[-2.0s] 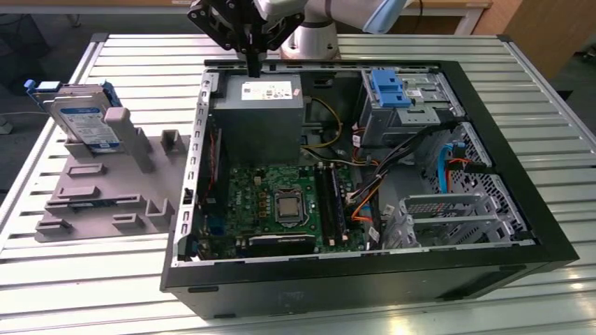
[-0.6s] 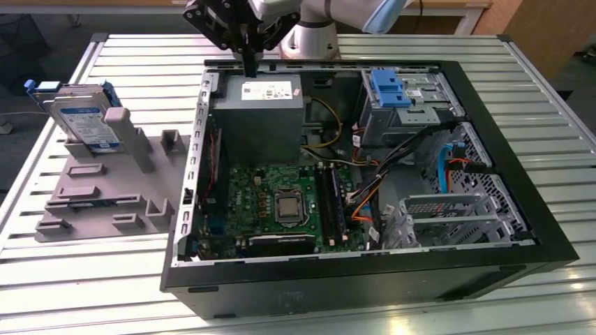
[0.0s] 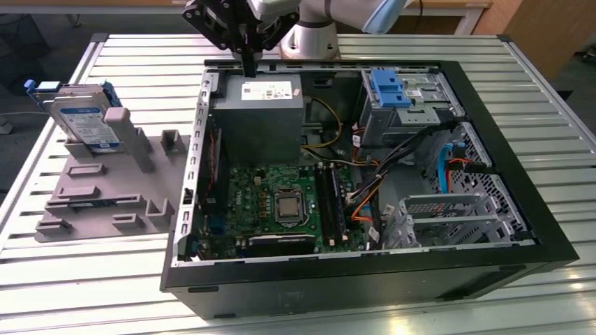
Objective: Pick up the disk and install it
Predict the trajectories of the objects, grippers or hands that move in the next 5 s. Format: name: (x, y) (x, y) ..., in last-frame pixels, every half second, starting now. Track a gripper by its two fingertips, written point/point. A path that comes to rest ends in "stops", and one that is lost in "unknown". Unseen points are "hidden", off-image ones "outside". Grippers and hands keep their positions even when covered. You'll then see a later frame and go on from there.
gripper: (254, 75)/(254, 75) (253, 75)/(252, 75) (251, 75)/(251, 75) (250, 75)/(249, 75) (248, 75)/(248, 75) (246, 75)/(246, 75) (243, 74)/(243, 74) (237, 74)/(237, 74) (235, 73)/(235, 73) stops

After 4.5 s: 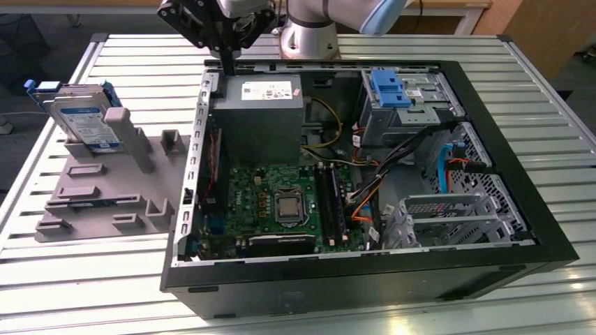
gripper: (235, 73)/(234, 73) (232, 73)/(232, 73) (230, 73)/(229, 73) (228, 73)/(228, 73) (227, 73)/(227, 73) (226, 73)/(225, 73) (224, 73)/(224, 73) (223, 74)/(223, 74) stops

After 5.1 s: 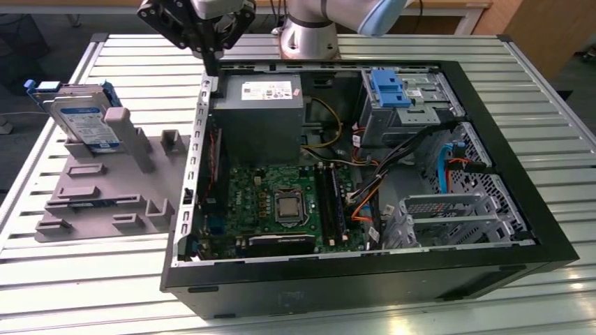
gripper: (218, 74)/(218, 74) (217, 74)/(217, 74) (216, 74)/(215, 74) (214, 74)/(214, 74) (213, 74)/(213, 74) (212, 74)/(211, 74) (210, 75)/(210, 75) (209, 75)/(208, 75) stops

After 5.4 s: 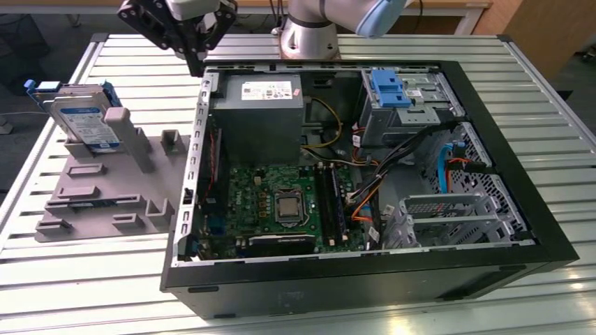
gripper: (203, 75)/(203, 75) (201, 75)/(201, 75) (200, 75)/(199, 75) (198, 75)/(198, 75) (196, 75)/(196, 75) (194, 75)/(194, 75) (192, 75)/(192, 75) (191, 75)/(190, 75) (188, 75)/(188, 75) stops

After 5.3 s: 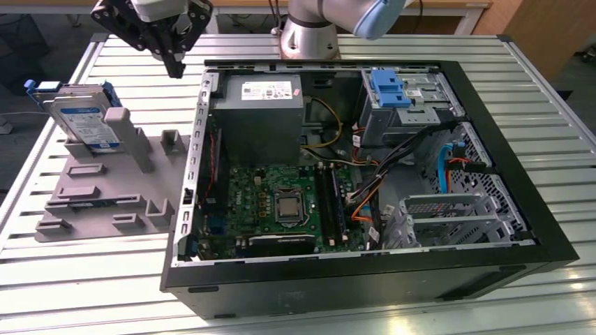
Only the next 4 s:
gripper: (182, 76)/(181, 76) (179, 76)/(179, 76) (177, 76)/(176, 76) (175, 76)/(174, 76) (173, 76)/(172, 76) (170, 76)/(170, 76) (168, 76)/(167, 76) (159, 75)/(159, 75) (148, 74)/(148, 74)

